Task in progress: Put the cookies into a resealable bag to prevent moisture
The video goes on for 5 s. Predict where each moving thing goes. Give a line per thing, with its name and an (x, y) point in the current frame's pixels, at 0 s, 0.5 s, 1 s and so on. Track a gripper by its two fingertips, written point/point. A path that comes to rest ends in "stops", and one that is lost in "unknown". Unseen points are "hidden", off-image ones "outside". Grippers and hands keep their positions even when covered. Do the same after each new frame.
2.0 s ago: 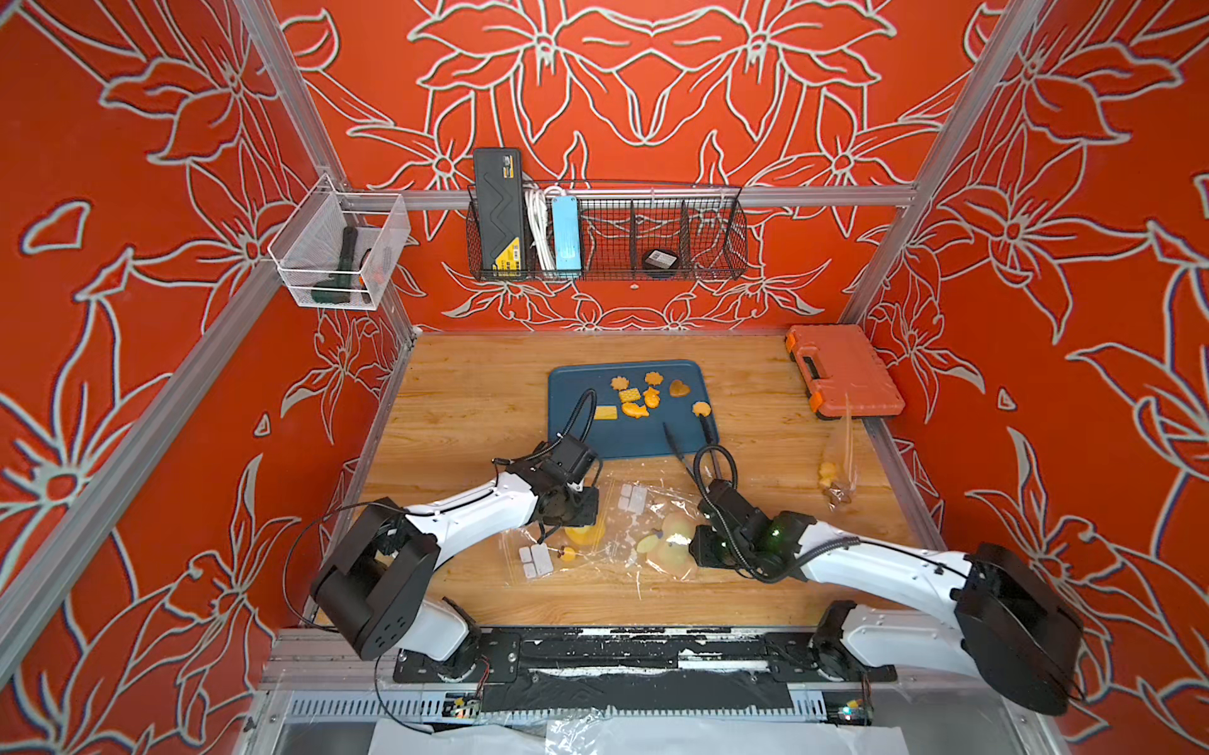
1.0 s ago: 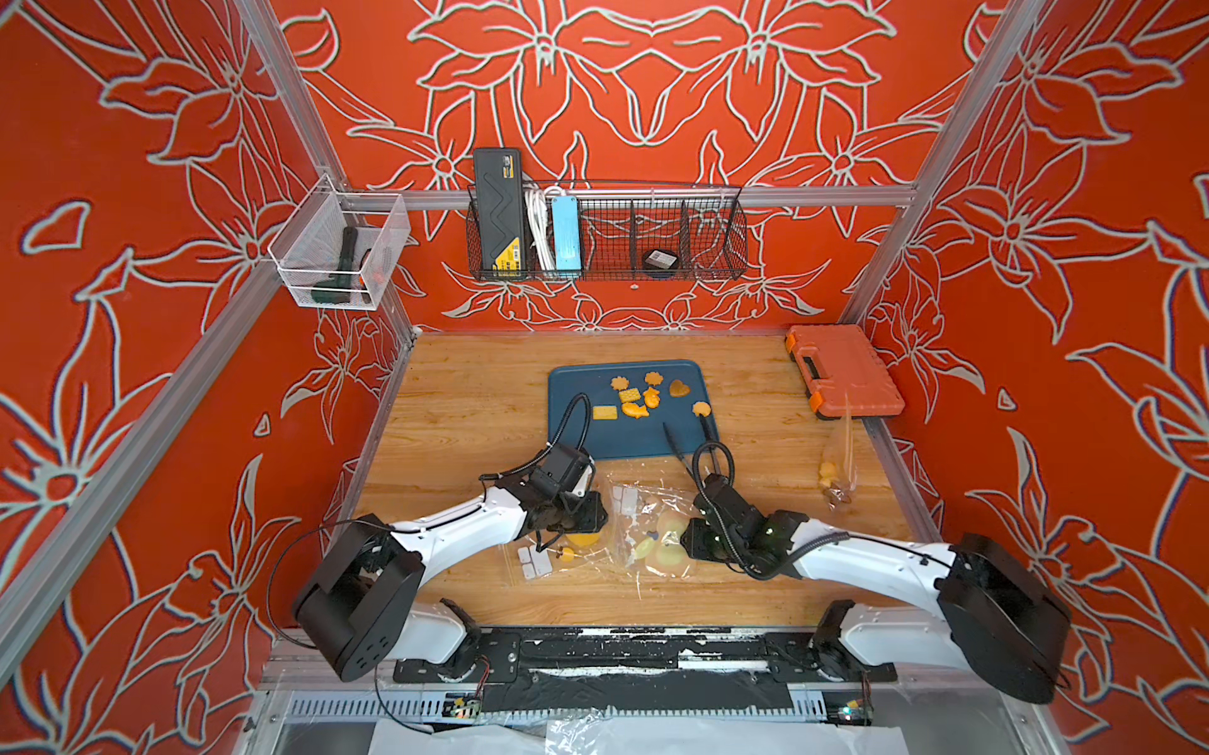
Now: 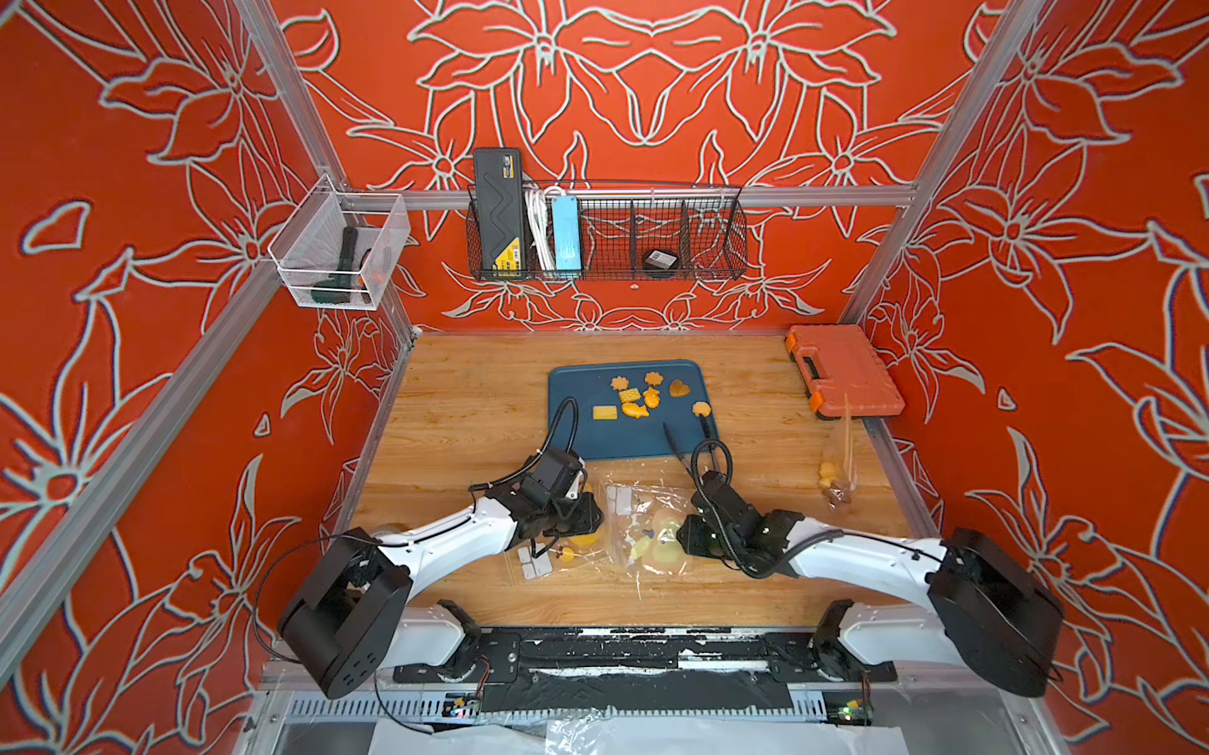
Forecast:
clear resealable bag with yellow print: (648, 528) (646, 528) (643, 520) (637, 500) (574, 467) (512, 434) (511, 433) (510, 433) (512, 430) (515, 426) (519, 423)
black-tipped metal tongs: (703, 468) (703, 468) (703, 468) (703, 468) (703, 468) (703, 468) (703, 469) (703, 470) (701, 464) (698, 455) (690, 446)
left gripper: (599, 523)/(603, 510) (603, 525)/(604, 512) (602, 516)/(604, 506) (597, 500)/(597, 493) (571, 473)/(573, 466) (544, 445)/(550, 440) (544, 439)/(549, 433) (544, 433)/(548, 426) (547, 427)/(550, 419) (552, 420)/(554, 413) (556, 416)/(558, 408)
right gripper: (676, 540)/(678, 530) (674, 538)/(676, 528) (677, 537)/(678, 525) (682, 534)/(684, 517) (692, 525)/(706, 512) (703, 515)/(727, 506) (702, 507)/(725, 497) (701, 498)/(723, 489) (699, 488)/(720, 478) (697, 477)/(717, 465) (690, 466)/(708, 453)

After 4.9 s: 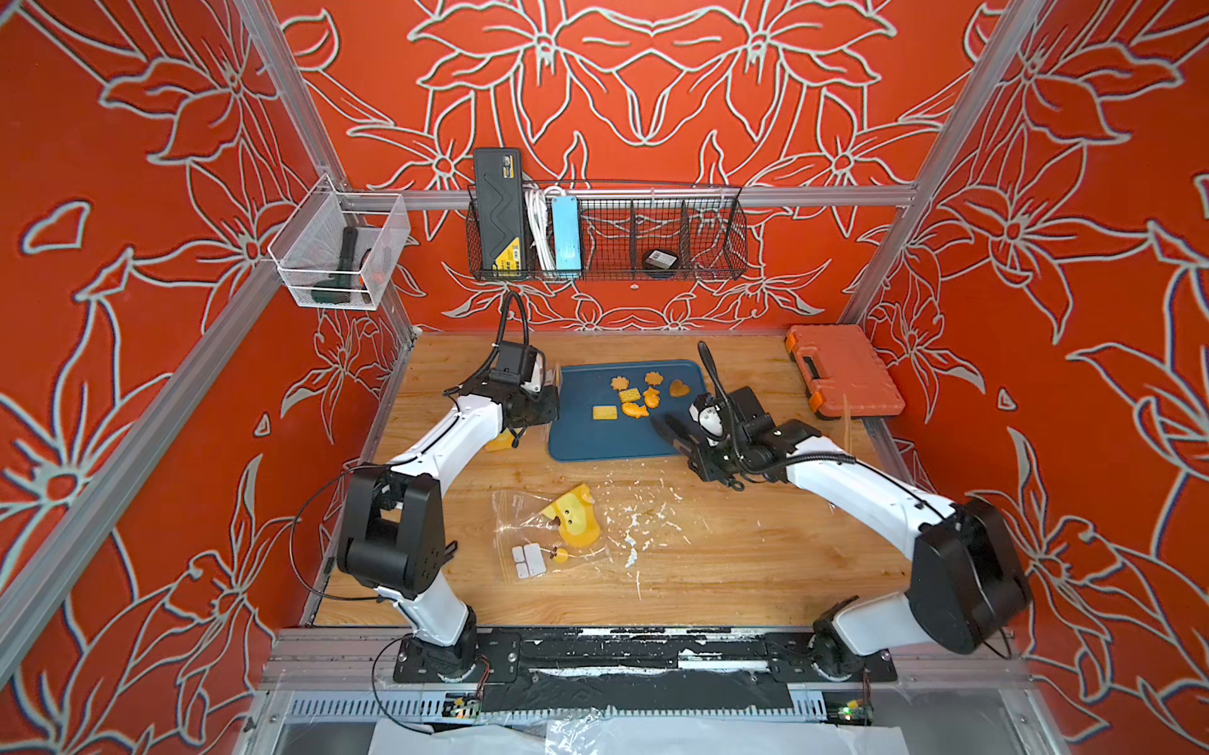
black-tipped metal tongs: (695, 447) (675, 441) (668, 442) (671, 453) (667, 451) (659, 457) (663, 458) (671, 458) (660, 445) (647, 440) (634, 436)
right gripper: (695, 468)/(714, 455) (676, 459)/(692, 445) (666, 453)/(684, 438) (659, 449)/(684, 434) (671, 489)/(691, 472) (661, 493)/(684, 479) (663, 486)/(685, 476) (671, 487)/(693, 475) (664, 468)/(682, 455) (650, 460)/(666, 447) (637, 451)/(649, 439)

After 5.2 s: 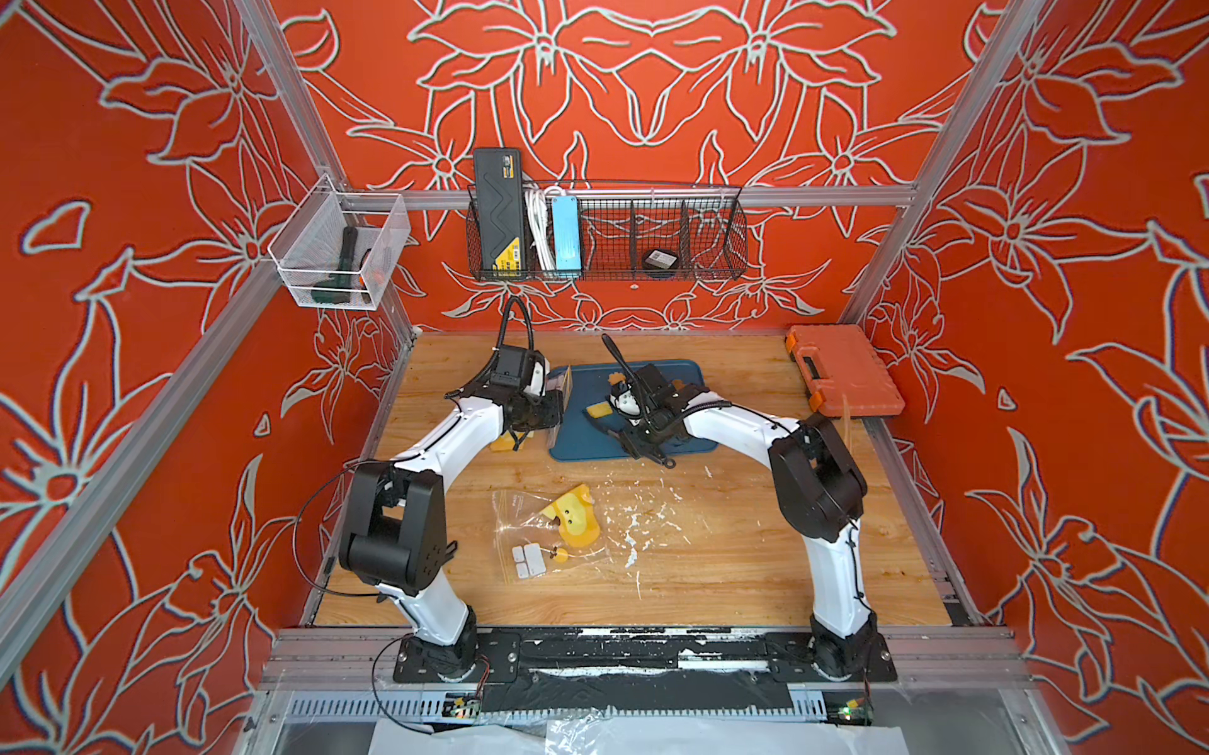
rectangular yellow cookie: (599, 410) (604, 405) (610, 400) (595, 393) (589, 396) (593, 413) (587, 422) (581, 426) (577, 418) stops

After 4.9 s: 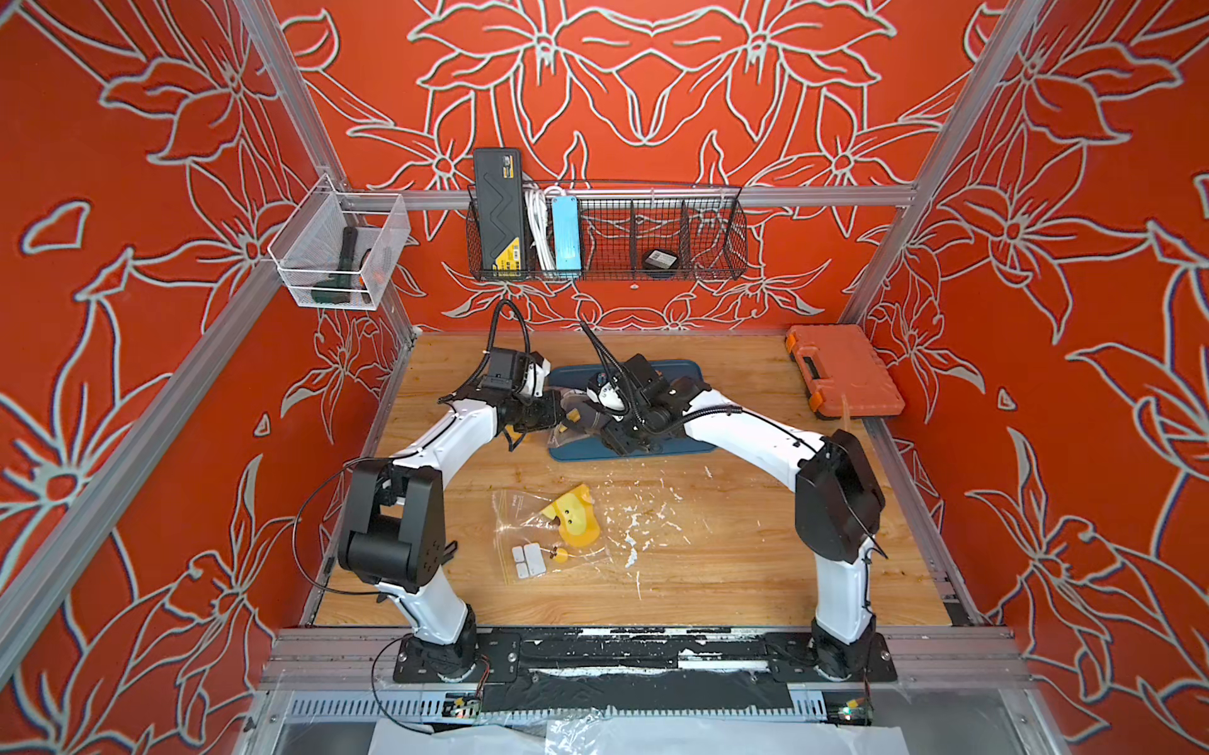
black-tipped metal tongs: (612, 425) (648, 434) (663, 442) (658, 431) (660, 430) (662, 426) (640, 425) (628, 423) (660, 423) (711, 426) (720, 427)
fish-shaped orange cookie: hidden hidden (627, 404) (626, 404) (628, 405) (621, 398) (597, 401) (583, 414) stops
right gripper: (610, 440)/(622, 428) (650, 455)/(665, 440) (663, 461)/(680, 447) (660, 447)/(674, 435) (663, 444)/(675, 432) (668, 441)/(679, 430) (647, 441)/(657, 430) (634, 443)/(647, 429) (663, 444)/(681, 432) (710, 445)/(732, 437) (718, 444)/(739, 437)

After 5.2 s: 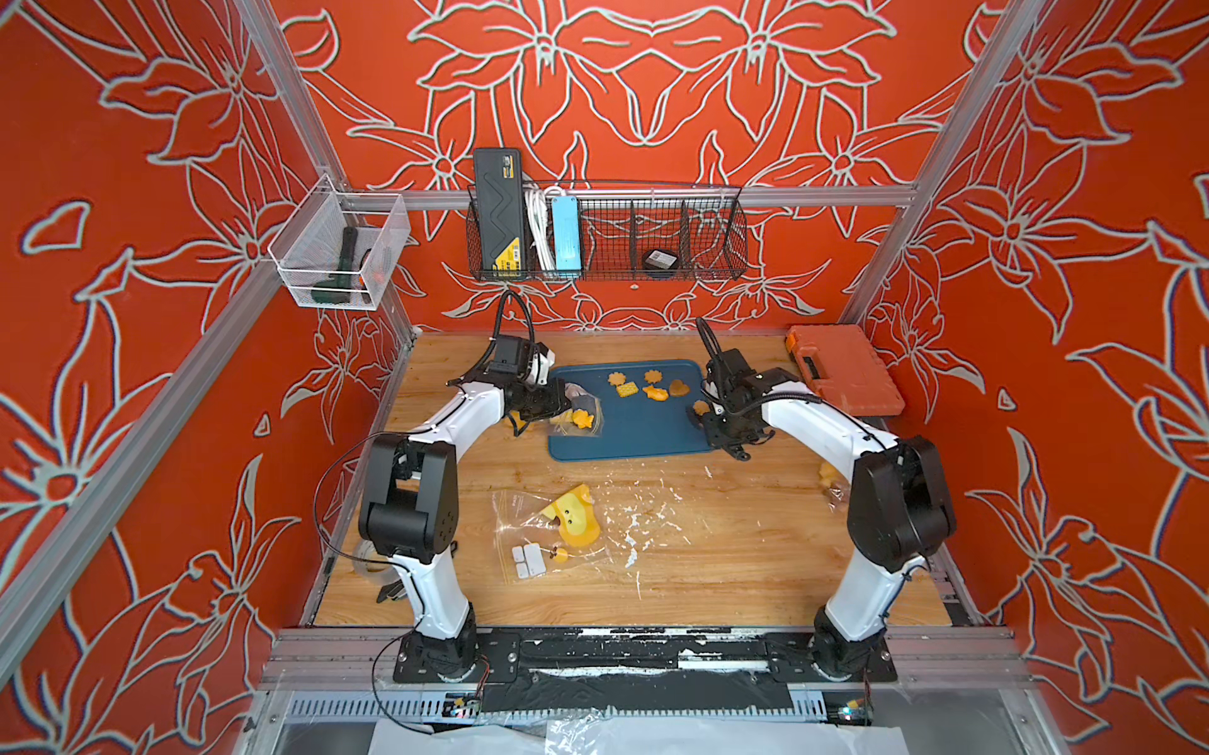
black-tipped metal tongs: (718, 427) (715, 428) (717, 428) (679, 431) (633, 426) (618, 423) (661, 427) (690, 427) (686, 420) (679, 412) (685, 422)
round orange cookie: (701, 408) (698, 408) (696, 406) (644, 405) (593, 405) (580, 412) stops
right gripper: (716, 444)/(737, 436) (716, 442)/(731, 433) (718, 442)/(732, 432) (682, 444)/(694, 433) (638, 440)/(650, 428) (622, 436)/(633, 425) (663, 445)/(679, 433) (690, 447)/(709, 434) (686, 437)/(705, 426) stops

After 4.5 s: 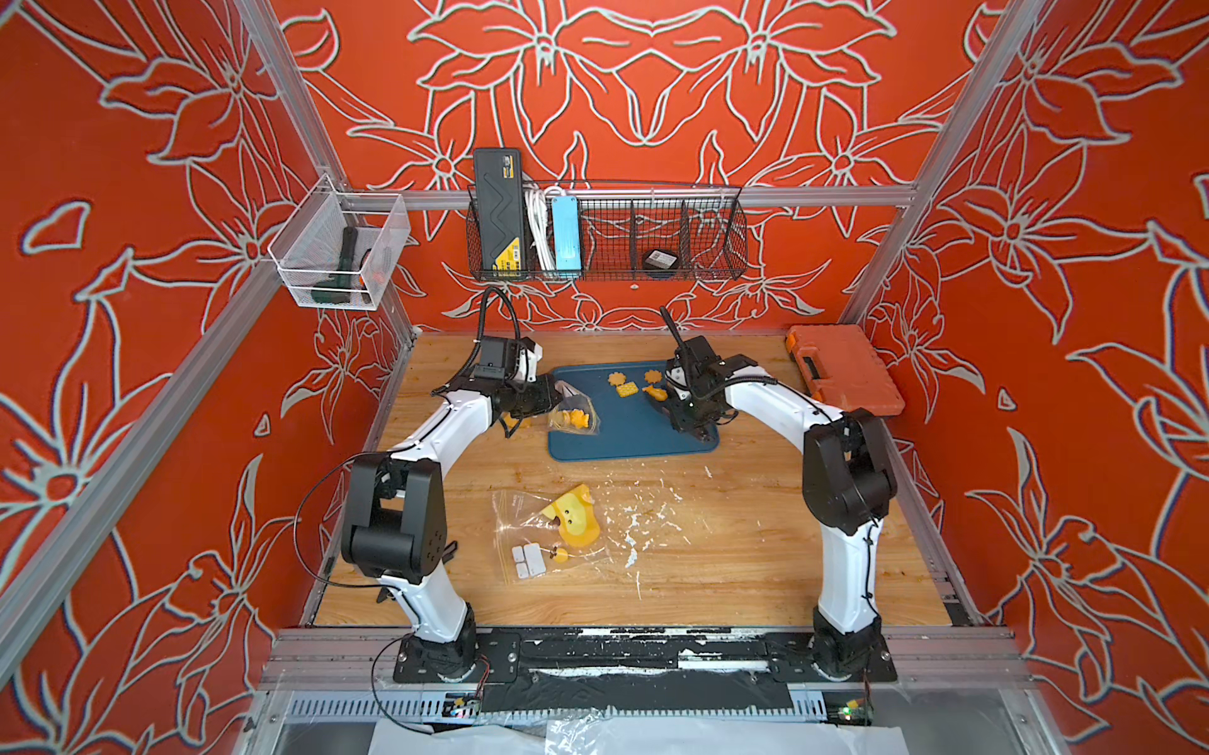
clear resealable bag with yellow print: (548, 408) (549, 409) (550, 410) (549, 410) (549, 410) (550, 410) (553, 410) (576, 422) (626, 454) (642, 476) (645, 478)
black-tipped metal tongs: (678, 411) (685, 421) (657, 433) (624, 430) (624, 428) (692, 451) (706, 463) stops
rectangular yellow cookie: (557, 417) (559, 418) (559, 419) (558, 419) (559, 420) (561, 421) (560, 423) (581, 436) (637, 466) (655, 489) (654, 491)
fish-shaped orange cookie: (576, 419) (578, 422) (577, 424) (573, 424) (573, 424) (576, 425) (575, 425) (597, 438) (652, 470) (668, 496) (666, 496)
round orange cookie: (578, 415) (579, 418) (578, 419) (573, 419) (572, 420) (574, 421) (573, 421) (595, 434) (650, 466) (668, 492) (667, 492)
small fish-shaped orange cookie: (656, 393) (653, 395) (616, 408) (579, 412) (569, 417) (570, 421) (569, 421) (591, 434) (646, 466) (664, 493) (662, 493)
left gripper: (561, 402)/(563, 394) (562, 402)/(564, 394) (564, 402)/(566, 394) (565, 402)/(567, 394) (565, 402)/(567, 394) (565, 402)/(567, 394) (563, 398)/(565, 390) (582, 406)/(583, 399) (633, 436)/(635, 428) (653, 459)/(655, 451) (653, 460)/(655, 452)
right gripper: (682, 428)/(697, 419) (689, 435)/(701, 424) (663, 446)/(673, 433) (629, 444)/(640, 432) (629, 447)/(642, 433) (692, 473)/(711, 460) (704, 486)/(727, 474) (708, 487)/(729, 474) (722, 476)/(732, 459) (723, 479)/(727, 461) (709, 482)/(712, 466)

